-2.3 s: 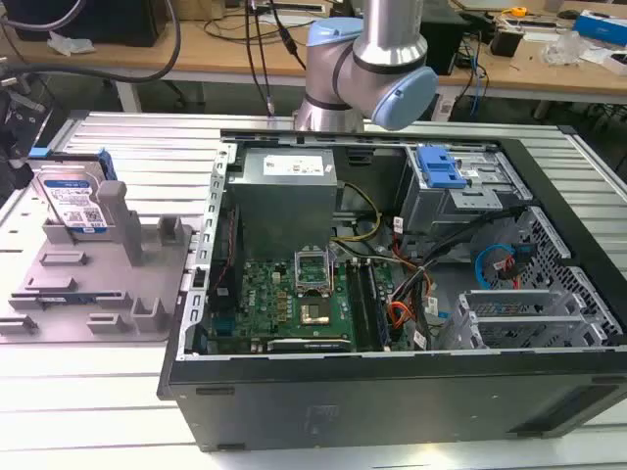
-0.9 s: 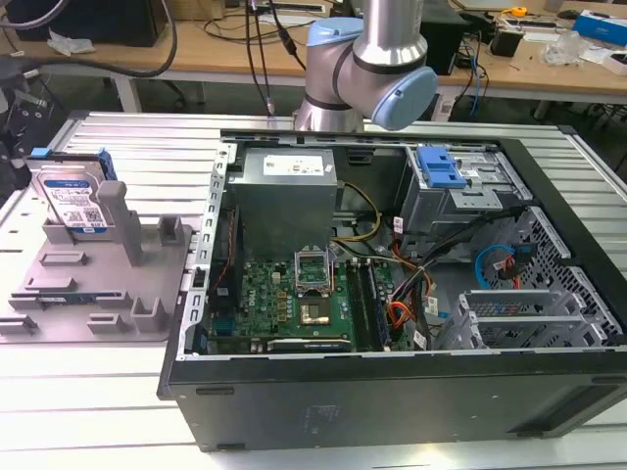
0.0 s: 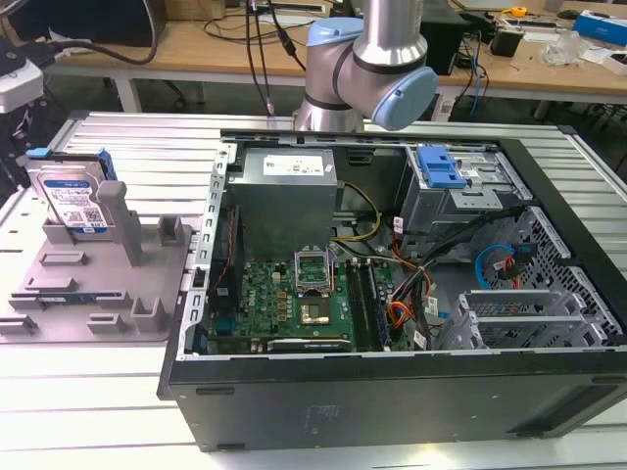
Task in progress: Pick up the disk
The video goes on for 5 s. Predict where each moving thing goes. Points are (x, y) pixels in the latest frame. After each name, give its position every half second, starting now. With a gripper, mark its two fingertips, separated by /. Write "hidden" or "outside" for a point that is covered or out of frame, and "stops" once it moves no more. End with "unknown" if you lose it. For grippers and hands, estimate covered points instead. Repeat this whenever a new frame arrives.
black two-finger gripper: (29, 184)/(0, 196) (38, 180)/(5, 193) (42, 177)/(8, 193) (40, 177)/(7, 196) (38, 176)/(7, 199) (36, 176)/(7, 202) (35, 175)/(7, 204) (35, 176)/(9, 204) (35, 176)/(11, 204) (34, 176)/(12, 205) (38, 166)/(16, 194)

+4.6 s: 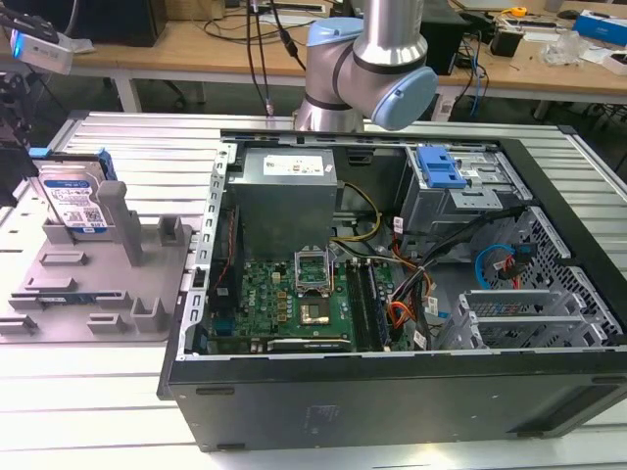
black two-finger gripper: (34, 176)/(12, 205) (39, 164)/(18, 191) (32, 168)/(35, 163) (28, 161)/(45, 140) (23, 151)/(40, 128) (22, 149)/(39, 125) (22, 150)/(40, 126) (25, 155)/(43, 131) (29, 160)/(45, 136) (30, 163)/(47, 139) (32, 165)/(48, 142)

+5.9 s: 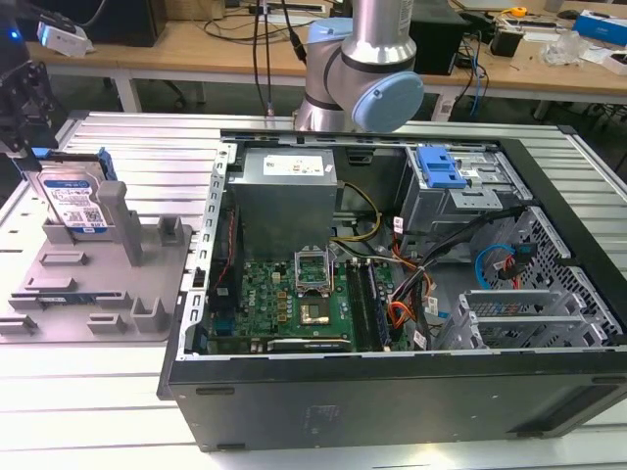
black two-finger gripper: (34, 170)/(51, 148) (35, 172)/(52, 150) (37, 175)/(54, 152) (38, 177)/(55, 155) (39, 179)/(55, 156) (39, 180)/(56, 158) (43, 180)/(54, 163) (45, 180)/(52, 167) stops

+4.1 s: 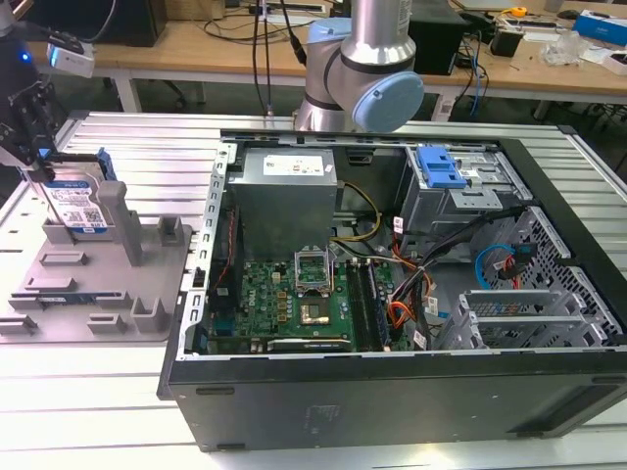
hard disk in blue caddy: (74, 196) (74, 196) (73, 194) (71, 188) (62, 171) (53, 151) (44, 130) (35, 110) (26, 89) (17, 68) (10, 52)
black two-finger gripper: (46, 181)/(52, 169) (46, 181)/(52, 169) (45, 179)/(50, 167) (41, 172)/(47, 161) (31, 152)/(37, 141) outside outside outside outside outside outside

